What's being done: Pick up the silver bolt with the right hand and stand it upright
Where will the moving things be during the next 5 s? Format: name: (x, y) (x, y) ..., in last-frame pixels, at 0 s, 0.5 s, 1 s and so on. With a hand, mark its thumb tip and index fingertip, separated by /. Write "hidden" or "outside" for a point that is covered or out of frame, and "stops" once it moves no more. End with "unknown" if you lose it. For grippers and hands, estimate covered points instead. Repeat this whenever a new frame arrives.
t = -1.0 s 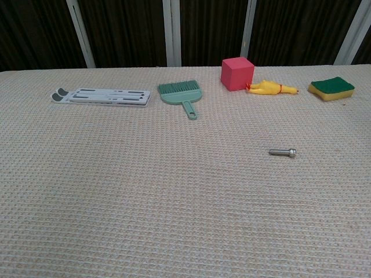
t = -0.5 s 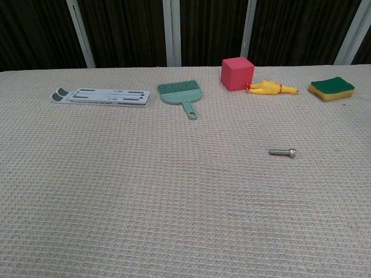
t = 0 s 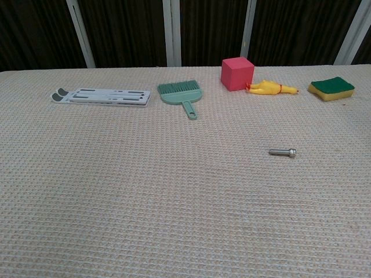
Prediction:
right robot hand: outside outside (370, 125)/(352, 76) (327, 142)/(300, 100) (280, 150)/(265, 123) (275, 148)/(268, 128) (273, 152)/(270, 134) (275, 154)/(272, 137) (277, 158)/(274, 142) (276, 159)/(273, 144) (274, 156)/(272, 147)

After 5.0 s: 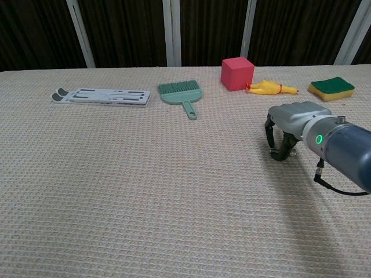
silver bolt: (283, 152) (283, 152) (285, 152) (286, 152) (283, 147) (284, 144) (286, 143) (288, 141) (293, 142) (297, 145) (301, 147)
right robot hand: (274, 156)/(272, 147) (273, 156)/(272, 147) (275, 158)/(275, 149) (277, 158)/(276, 149) (277, 149)/(276, 141) (280, 143)/(280, 136) (283, 141)/(283, 134) (286, 138)/(286, 131) (291, 138)/(291, 132) (296, 141)/(294, 134) (303, 143)/(296, 134)

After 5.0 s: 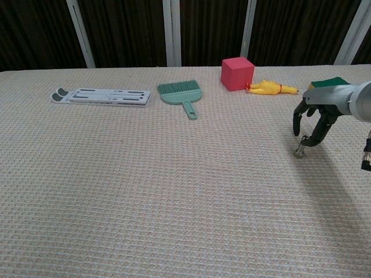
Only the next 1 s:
right robot hand: (303, 143)/(296, 134) (332, 145)/(311, 115) outside

